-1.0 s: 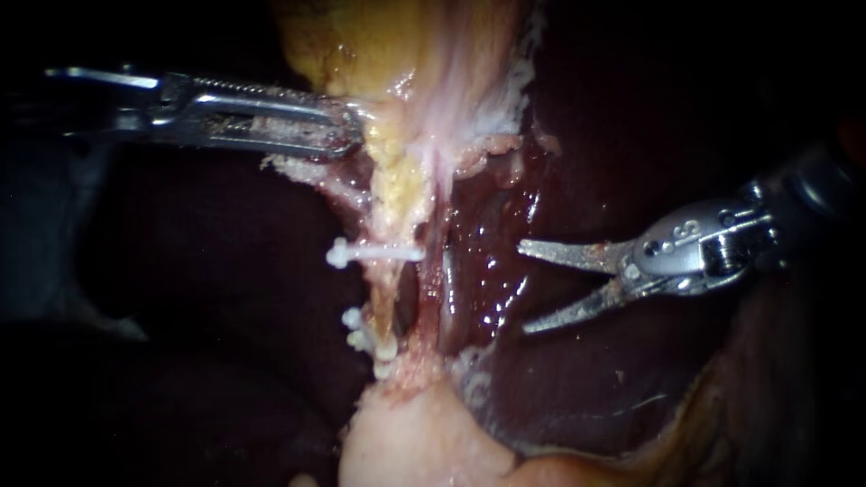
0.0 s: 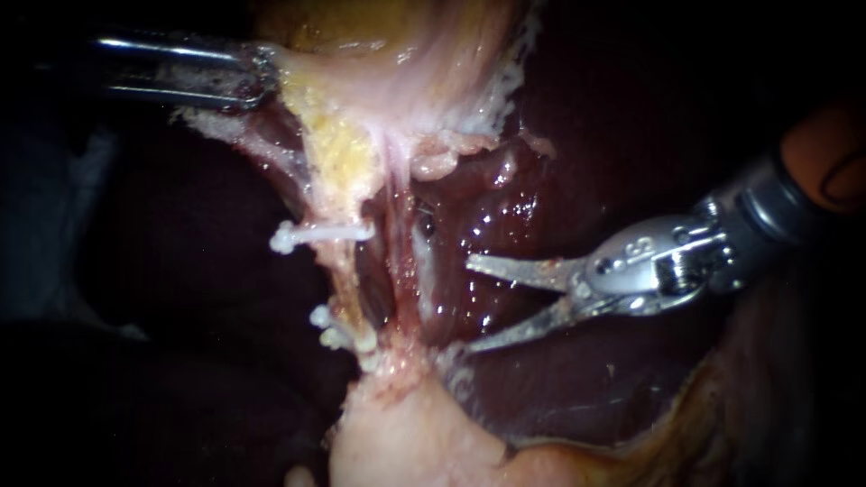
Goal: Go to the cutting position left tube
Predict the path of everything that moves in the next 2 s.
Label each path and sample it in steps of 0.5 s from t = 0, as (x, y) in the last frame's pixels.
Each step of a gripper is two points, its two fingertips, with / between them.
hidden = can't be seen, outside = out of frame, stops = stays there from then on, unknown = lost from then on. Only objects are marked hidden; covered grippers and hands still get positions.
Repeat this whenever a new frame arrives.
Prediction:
right gripper: (468, 262)/(467, 349) (380, 266)/(377, 344) (356, 249)/(340, 321) (316, 260)/(293, 326) (271, 269)/(256, 338)

